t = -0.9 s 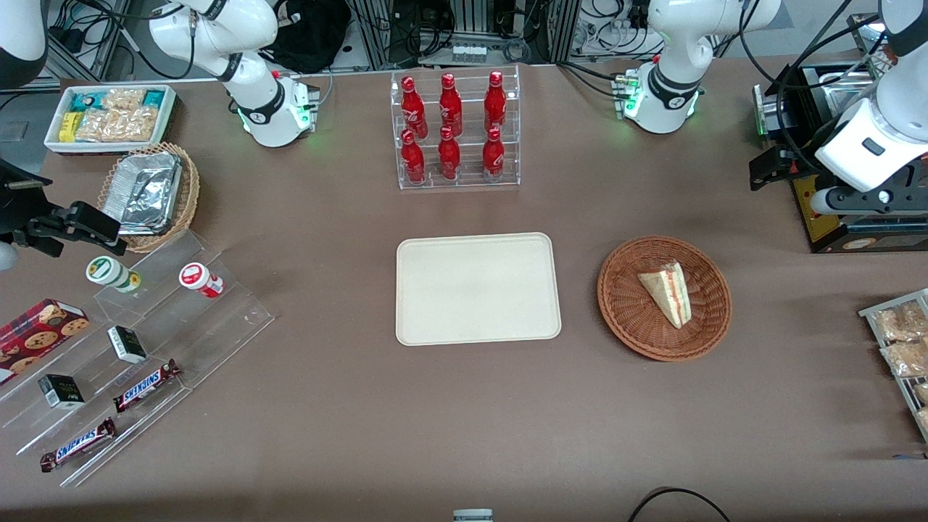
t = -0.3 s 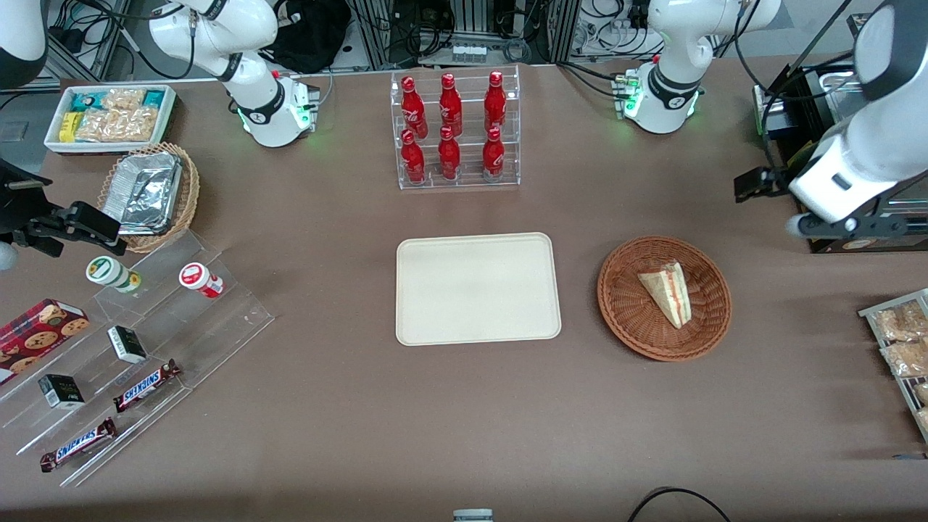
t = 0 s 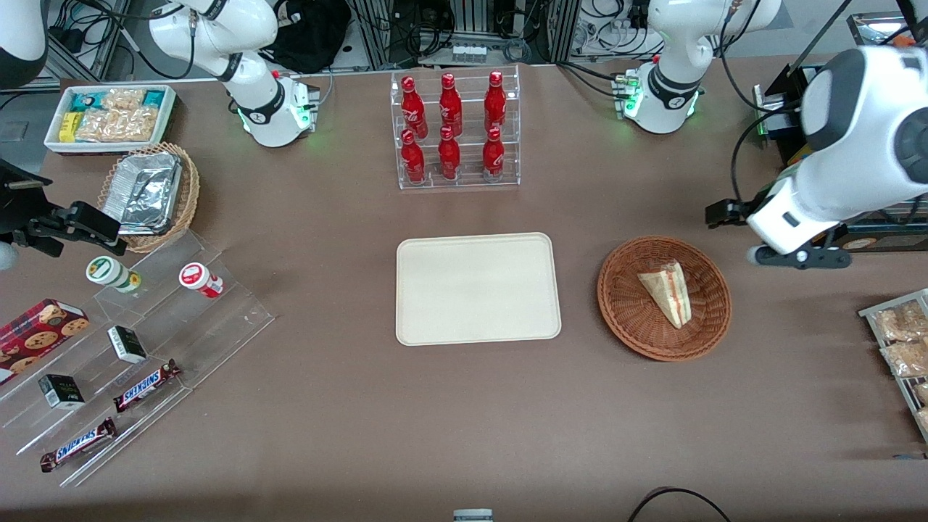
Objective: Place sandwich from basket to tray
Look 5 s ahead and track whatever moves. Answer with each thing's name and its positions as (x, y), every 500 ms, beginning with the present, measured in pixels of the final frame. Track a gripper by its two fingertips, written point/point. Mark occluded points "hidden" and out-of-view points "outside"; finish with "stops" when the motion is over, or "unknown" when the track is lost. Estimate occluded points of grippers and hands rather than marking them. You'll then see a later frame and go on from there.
wrapped triangular sandwich: (668, 293) (668, 293) (668, 293) (668, 293) (669, 294) (665, 293) (648, 289) (631, 284) (556, 291) (514, 293) (479, 292)
gripper: (713, 223)/(765, 225) (685, 252)/(731, 254) (670, 264)/(712, 258) (660, 280)/(692, 260) (656, 284)/(686, 262) (659, 284)/(674, 269) (669, 275)/(675, 269) (628, 258)/(634, 256) (555, 268)/(561, 266) (497, 275)/(502, 274) (474, 271)/(479, 270)

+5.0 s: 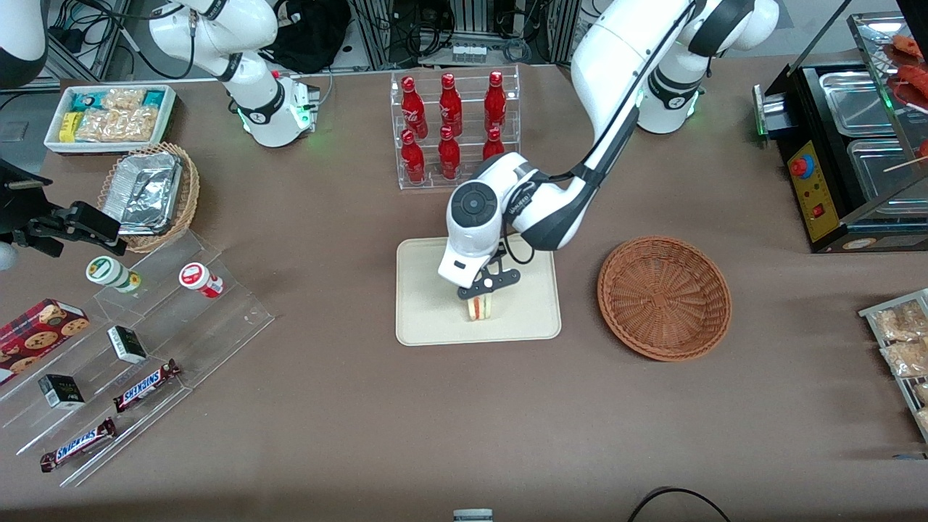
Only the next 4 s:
gripper: (473, 270)/(478, 269) (469, 266)/(474, 265) (461, 272)/(481, 264) (473, 258)/(513, 242) (523, 263)/(565, 245) (593, 257)/(639, 243) (664, 230)/(713, 222) (715, 188)/(769, 188) (772, 178)/(831, 179)

